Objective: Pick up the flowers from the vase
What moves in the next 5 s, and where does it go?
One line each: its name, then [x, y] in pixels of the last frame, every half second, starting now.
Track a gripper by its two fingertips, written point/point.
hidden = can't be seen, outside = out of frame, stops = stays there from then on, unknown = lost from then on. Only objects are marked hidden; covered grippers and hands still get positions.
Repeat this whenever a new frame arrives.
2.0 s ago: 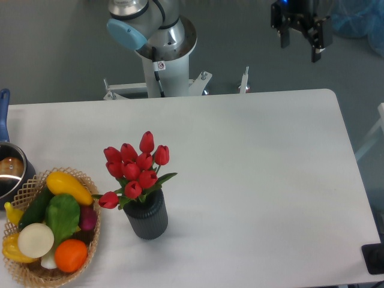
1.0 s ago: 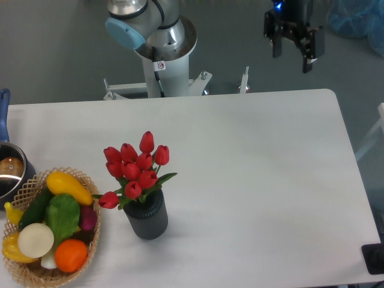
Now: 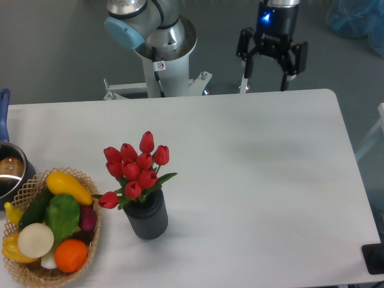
gripper: [283, 89]/[248, 78] [238, 115]/[205, 99] [203, 130]/[176, 109] [196, 151]/[174, 128] [187, 165]/[164, 140] [192, 185]/[169, 159] [182, 188]/[160, 161] [167, 191]/[147, 163] [158, 192]/[138, 162] [152, 193]/[133, 163] [147, 195]/[129, 164]

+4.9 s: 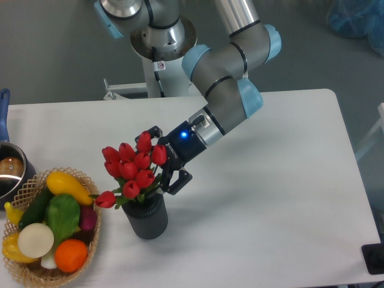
red tulip bouquet: [134, 174] [132, 174] [129, 174] [126, 175] [125, 178] [126, 176] [124, 166] [123, 157] [121, 149] [118, 139] [120, 125]
gripper: [147, 195]/[129, 164] [146, 195]/[128, 165] [140, 192]/[128, 173] [138, 191]/[129, 177] [136, 193]/[127, 179] [138, 192]/[130, 179] [134, 183]/[126, 170] [135, 172]/[125, 158] [133, 167]/[123, 153] [128, 158]/[117, 143] [129, 146]/[116, 130]

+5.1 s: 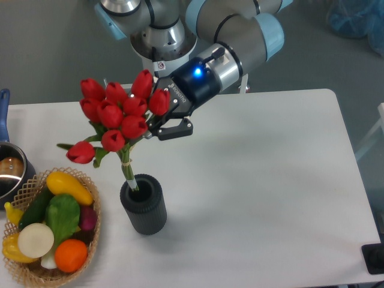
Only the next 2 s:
red tulip bouquet: [121, 122] [142, 104] [196, 100] [247, 94] [265, 91]
gripper: [130, 144]/[117, 128] [152, 128]/[138, 112] [210, 123]/[193, 109] [265, 114]/[246, 104] [279, 112]/[259, 102]

